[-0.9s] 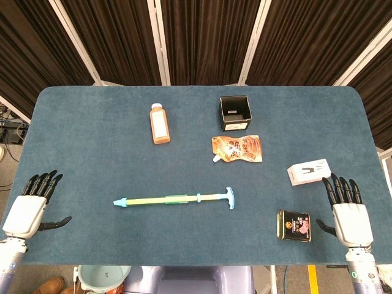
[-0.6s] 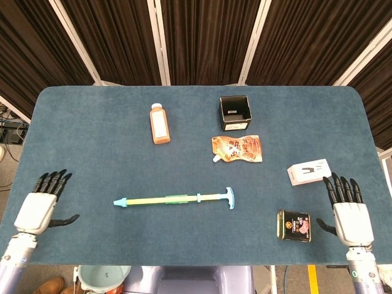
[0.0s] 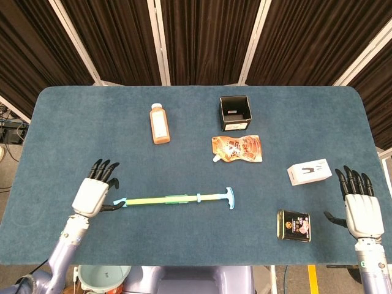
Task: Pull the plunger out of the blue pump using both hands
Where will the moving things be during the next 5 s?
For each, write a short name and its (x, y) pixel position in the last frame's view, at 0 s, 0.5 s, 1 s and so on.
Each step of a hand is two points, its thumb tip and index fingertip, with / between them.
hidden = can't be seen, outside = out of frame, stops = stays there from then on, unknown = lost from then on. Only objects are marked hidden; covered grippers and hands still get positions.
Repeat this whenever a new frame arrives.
blue pump with yellow-green plunger: (178, 199) (178, 199) (178, 199) (176, 186) (183, 196) (185, 198) (190, 203) (189, 202) (189, 202) stops
left robot hand: (124, 202)/(117, 188) (137, 208)/(134, 193) (139, 207)/(136, 197) (143, 207)/(137, 200) (148, 214)/(143, 205) (150, 213)/(144, 204) (154, 216)/(150, 205) (153, 215)/(149, 205) stops
right robot hand: (324, 212)/(336, 169) (328, 209)/(341, 167) (329, 209)/(342, 166) (323, 211)/(334, 169) (278, 214)/(276, 174) (254, 219)/(248, 183) (242, 219)/(236, 184) (243, 218)/(238, 187) (240, 214)/(236, 186) (235, 210)/(231, 185) (234, 209)/(230, 185)

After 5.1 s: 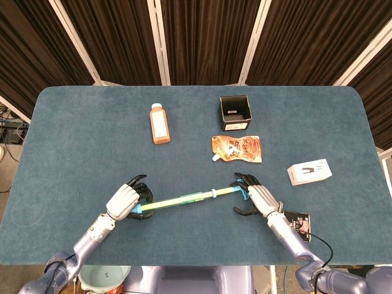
blue pump with yellow-green plunger: (189, 198) (188, 201) (189, 201) (192, 200) (197, 197) (201, 194) (204, 190) (205, 187) (207, 185) (208, 181) (212, 178)
left robot hand: (154, 212)/(150, 203) (151, 210)/(147, 201) (149, 210)/(145, 201) (147, 212)/(143, 202) (144, 215)/(141, 205) (139, 217)/(136, 207) (133, 219)/(129, 209) (128, 220)/(125, 209) (128, 219)/(125, 209) (122, 209)/(124, 196) (109, 200)/(112, 176)
right robot hand: (233, 208)/(230, 186) (232, 205)/(232, 193) (236, 202)/(239, 192) (245, 196)/(249, 185) (259, 186)/(264, 173) (275, 175)/(281, 159) (288, 164)/(295, 148) (296, 157)/(304, 140) (301, 152)/(309, 136) (299, 158)/(305, 139) (296, 165)/(297, 138)

